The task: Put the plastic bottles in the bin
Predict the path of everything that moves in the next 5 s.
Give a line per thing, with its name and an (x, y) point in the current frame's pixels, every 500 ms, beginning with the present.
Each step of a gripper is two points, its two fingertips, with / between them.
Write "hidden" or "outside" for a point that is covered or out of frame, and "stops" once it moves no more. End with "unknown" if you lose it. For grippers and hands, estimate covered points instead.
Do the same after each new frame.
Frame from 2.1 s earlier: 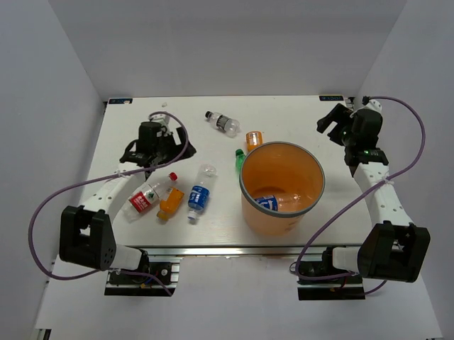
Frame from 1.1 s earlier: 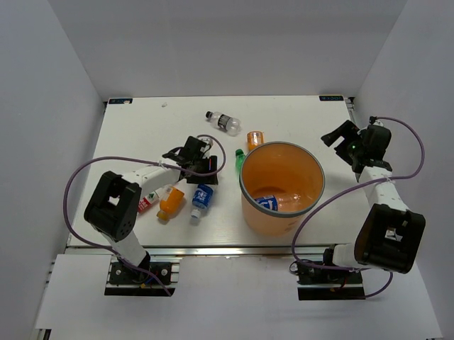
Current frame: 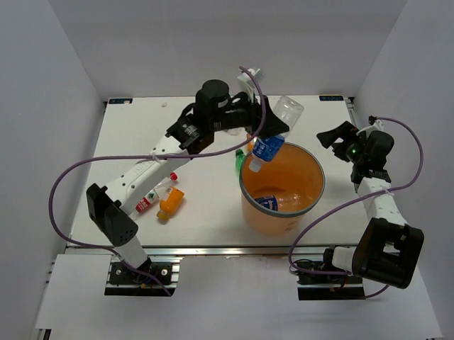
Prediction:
clear bottle with blue label: (275, 133) (279, 175) (282, 198) stops
small orange bottle: (170, 204) (170, 204) (171, 206) (172, 210) (173, 215) (173, 220) (171, 227) (174, 221) (225, 169) (272, 146) (270, 176)
robot's left gripper: (278, 120)/(288, 127) (264, 139)/(283, 148) (165, 148)/(188, 141) (153, 194)/(175, 184) (166, 203)/(186, 194) (162, 195)/(182, 182) (158, 229)/(175, 212) (166, 230)/(179, 218) (224, 153)/(241, 150) (269, 152)/(291, 160) (183, 140)/(206, 130)
robot's right gripper: (319, 134)/(333, 143) (318, 136)/(332, 145) (318, 138)/(333, 147) (320, 140)/(336, 149) (316, 144)/(331, 153) (314, 144)/(329, 153) (316, 144)/(330, 153) (316, 144)/(330, 153) (317, 141)/(332, 150) stops

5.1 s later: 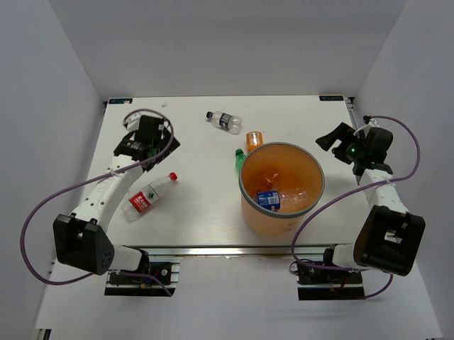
clear bottle with red label: (148, 196) (150, 195) (154, 195) (172, 173) (223, 121) (281, 182) (296, 200) stops
robot's left gripper: (156, 161)/(175, 146) (141, 204)/(149, 181) (146, 206)/(149, 184) (154, 190)/(157, 178) (225, 103)/(235, 97) (271, 142)/(288, 149) (203, 105)/(223, 104) (207, 148)/(224, 143) (237, 170)/(252, 166) stops
robot's right gripper: (318, 140)/(333, 149) (318, 139)/(333, 148) (318, 140)/(332, 149) (318, 140)/(333, 149) (321, 139)/(337, 148) (322, 140)/(337, 149) (322, 141)/(338, 151) (323, 145)/(338, 155) stops

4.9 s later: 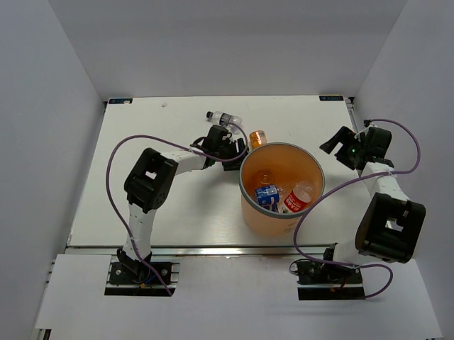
clear bottle with blue label: (274, 193) (274, 193) (274, 193) (274, 193) (272, 194) (272, 193) (272, 193) (272, 193) (271, 192) (267, 191) (260, 189)
small orange bottle: (264, 181) (264, 181) (264, 181) (264, 181) (264, 181) (264, 181) (264, 181) (264, 181) (263, 180) (258, 179) (254, 176)
clear bottle with red label: (296, 200) (296, 200) (296, 200) (296, 200) (297, 196) (297, 196) (297, 196) (297, 196) (296, 196) (292, 194) (285, 193)
green bottle: hidden (228, 157) (236, 148) (291, 165) (282, 198) (271, 202) (271, 202) (271, 202) (269, 202) (263, 200) (255, 198)
orange bin with grey rim: (281, 188) (281, 188) (281, 188) (281, 188) (281, 188) (281, 188) (281, 188) (281, 188) (280, 188) (275, 187) (267, 185)
robot's left gripper: (241, 168)/(253, 165) (218, 162)/(231, 158) (210, 129)/(225, 128) (281, 163)/(296, 173) (263, 155)/(287, 167) (181, 128)/(204, 124) (159, 138)/(178, 128) (198, 130)/(211, 120) (193, 141)/(208, 132) (188, 145)/(202, 136) (185, 147)/(200, 138)
robot's right gripper: (322, 146)/(337, 157) (317, 143)/(332, 151) (318, 135)/(333, 143) (323, 131)/(340, 136) (317, 134)/(334, 138) (288, 128)/(305, 128) (283, 133)/(299, 131) (288, 130)/(303, 126) (259, 141)/(270, 131) (249, 138)/(261, 126) (248, 150)/(259, 138)

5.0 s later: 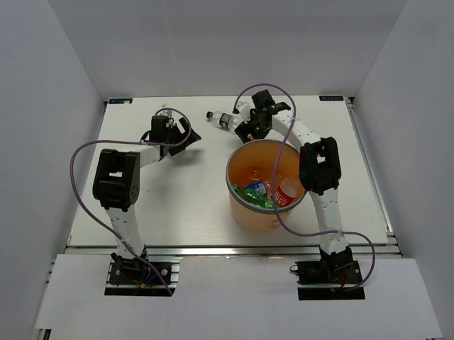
small orange bottle: (253, 141) hidden hidden hidden hidden hidden (303, 187) hidden (306, 176) (301, 138) (261, 151)
robot's left gripper: (185, 147)/(200, 138) (184, 145)/(199, 135) (182, 139)/(197, 130) (181, 140)/(196, 131) (180, 143)/(195, 134) (174, 148)/(191, 138) (172, 155)/(189, 145) (171, 157)/(188, 148) (172, 157)/(190, 149) (172, 154)/(190, 145) (173, 151)/(190, 142)
robot's right gripper: (246, 149)/(258, 136) (258, 147)/(261, 144) (260, 94)/(262, 93) (270, 110)/(286, 98) (293, 101)/(317, 97) (292, 149)/(310, 143) (284, 166)/(299, 160) (281, 166)/(299, 162) (288, 182)/(305, 180) (290, 128)/(308, 125) (253, 151)/(268, 135)

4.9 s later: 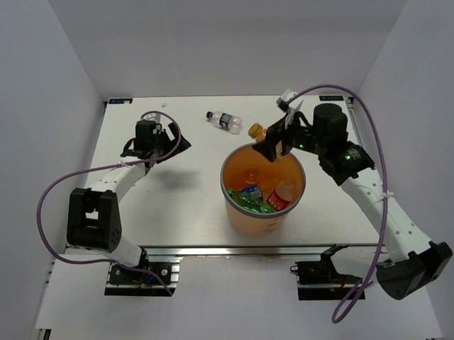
small orange bottle: (270, 140) (241, 176) (241, 176) (241, 176) (241, 176) (241, 176) (241, 176) (241, 176) (241, 177) (240, 179) (238, 183)
clear bottle with black label: (224, 122) (224, 122) (224, 122) (225, 122) (230, 125) (227, 129) (220, 132) (201, 117) (231, 137) (257, 172) (266, 182)
robot's left gripper: (172, 153)/(189, 145) (181, 138)/(197, 129) (205, 123)/(220, 111) (209, 125)/(221, 111) (215, 121)/(226, 108) (214, 121)/(219, 115) (211, 126)/(217, 121) (188, 91)/(194, 85) (238, 111)/(245, 111) (254, 149)/(272, 156) (247, 126)/(269, 132)
robot's right gripper: (253, 144)/(267, 128) (282, 123)/(303, 115) (317, 111)/(337, 113) (325, 110)/(346, 114) (326, 111)/(346, 116) (329, 115)/(350, 121) (329, 117)/(350, 123) (321, 126)/(340, 131) (314, 136)/(332, 139) (309, 135)/(324, 140) (304, 142)/(318, 148)

